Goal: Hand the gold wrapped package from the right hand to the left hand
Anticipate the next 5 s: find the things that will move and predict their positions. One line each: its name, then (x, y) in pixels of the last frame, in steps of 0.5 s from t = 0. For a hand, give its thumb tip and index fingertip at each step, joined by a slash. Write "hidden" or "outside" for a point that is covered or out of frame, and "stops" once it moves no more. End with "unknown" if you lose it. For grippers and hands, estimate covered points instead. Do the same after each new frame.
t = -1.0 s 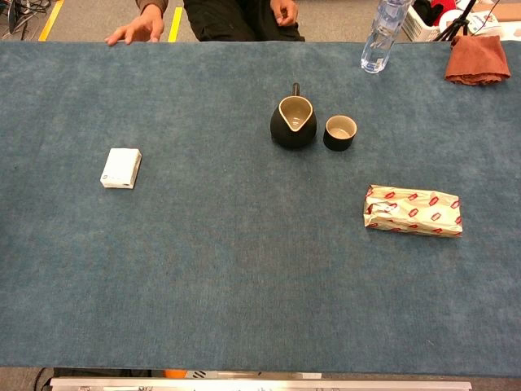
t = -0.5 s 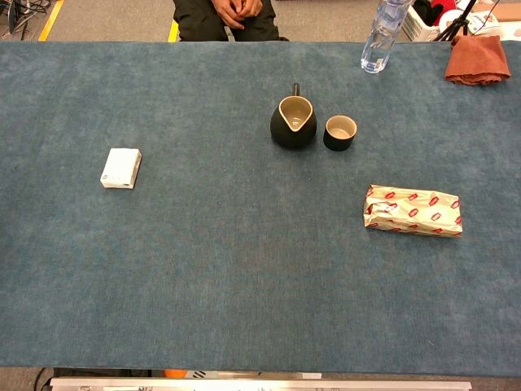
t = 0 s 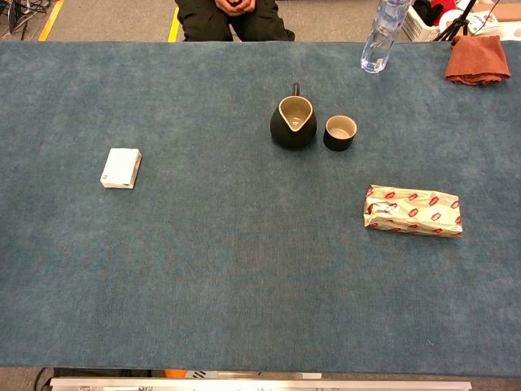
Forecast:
gold wrapped package with red logos: (413, 211) (413, 211) (413, 211) (413, 211) (411, 197) (407, 163) (377, 126) (316, 109) (260, 108) (221, 111) (196, 115)
left robot hand: outside outside outside outside outside outside (18, 151)/(37, 112) (56, 133)/(77, 102) (86, 127)/(107, 106) (116, 130)/(136, 113) (140, 133)/(153, 117)
right robot hand: outside (493, 231)/(462, 163) (458, 241)/(428, 179) (437, 242)/(411, 187) (431, 220)/(414, 179) (426, 187)/(410, 146) (399, 149)/(379, 104) (343, 129)/(316, 84) (291, 124)/(258, 80) (256, 123)/(220, 82) (235, 124)/(196, 85)
human hand on the left: (237, 4)/(241, 12) (243, 5)/(240, 11) (237, 4)/(240, 13) (238, 3)/(241, 11) (239, 3)/(238, 10) (241, 2)/(239, 9) (243, 2)/(242, 9) (240, 3)/(238, 11) (231, 5)/(228, 12) (228, 4)/(224, 11) (226, 4)/(224, 11)

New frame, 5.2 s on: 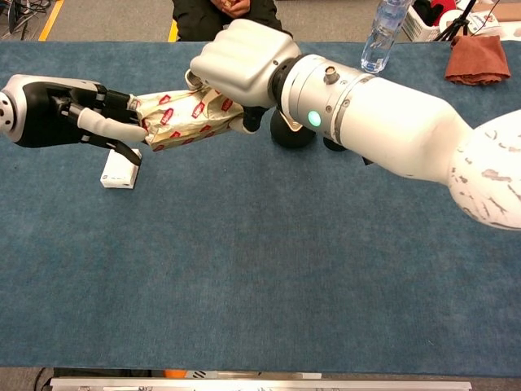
gold wrapped package with red logos: (190, 116) (185, 118) (183, 116) (181, 115) (177, 116) (175, 118) (174, 117) (170, 113) (167, 105) (164, 98) (156, 98)
left robot hand: (147, 134)/(156, 117) (148, 135)/(158, 119) (151, 132)/(161, 119) (153, 132)/(162, 120) (159, 134)/(164, 122) (164, 133)/(168, 122) (163, 131)/(166, 122) (159, 129)/(159, 120) (151, 125)/(149, 118) (139, 119)/(140, 113) (133, 119)/(133, 113)
right robot hand: (230, 125)/(190, 86) (225, 123)/(184, 87) (222, 120)/(180, 86) (220, 119)/(178, 85) (217, 119)/(175, 85) (214, 121)/(173, 86) (214, 121)/(171, 86) (213, 117)/(160, 75) (228, 106)/(161, 49) (270, 91)/(197, 17) (296, 95)/(226, 19)

